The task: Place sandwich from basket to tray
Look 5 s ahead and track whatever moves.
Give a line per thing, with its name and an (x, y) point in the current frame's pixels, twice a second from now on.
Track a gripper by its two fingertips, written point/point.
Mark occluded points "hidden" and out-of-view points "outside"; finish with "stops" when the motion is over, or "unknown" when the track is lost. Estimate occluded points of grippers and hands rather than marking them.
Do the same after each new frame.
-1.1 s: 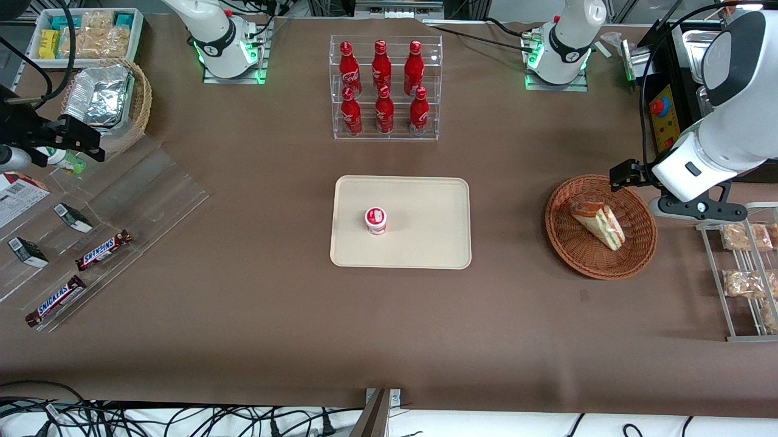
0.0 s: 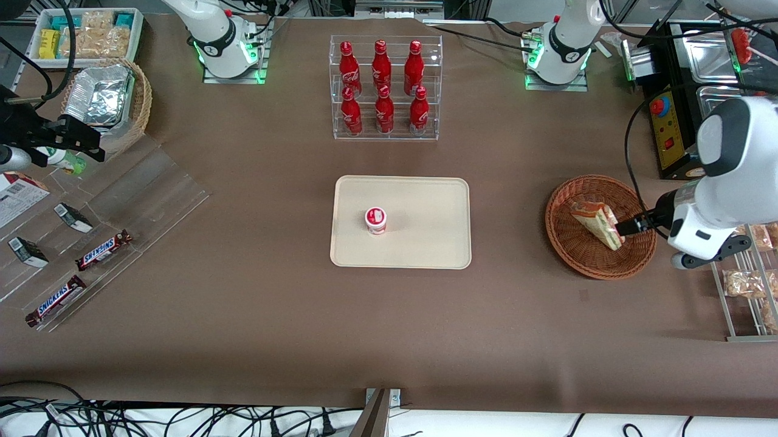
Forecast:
wrapped triangular sandwich: (599, 223) (599, 223) (599, 223) (599, 223) (599, 223) (597, 224) (590, 224) (543, 216) (495, 212) (454, 212) (439, 215)
gripper: (619, 229)/(656, 215) (600, 240)/(630, 219) (594, 228)/(622, 208) (587, 225)/(613, 204) (590, 223)/(612, 204) (597, 219)/(605, 212) (588, 217)/(598, 211) (534, 199)/(547, 194) (464, 182)/(479, 181) (442, 192)/(456, 191) (430, 199)/(443, 197)

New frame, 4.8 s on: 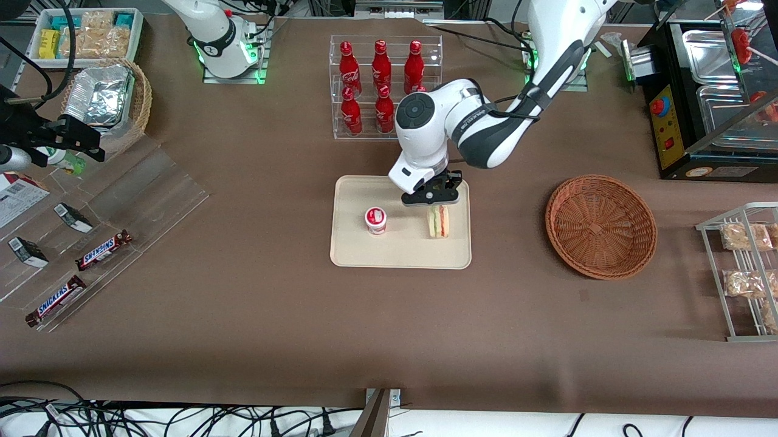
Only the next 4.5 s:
gripper: (430, 196)/(443, 195) (431, 203)/(444, 201) (428, 203)/(440, 201) (423, 204)/(436, 202) (418, 204)/(440, 200) (411, 206)/(444, 200) (424, 202)/(461, 192) (485, 202)/(529, 196) (573, 191)/(619, 192) (621, 179)/(668, 188)

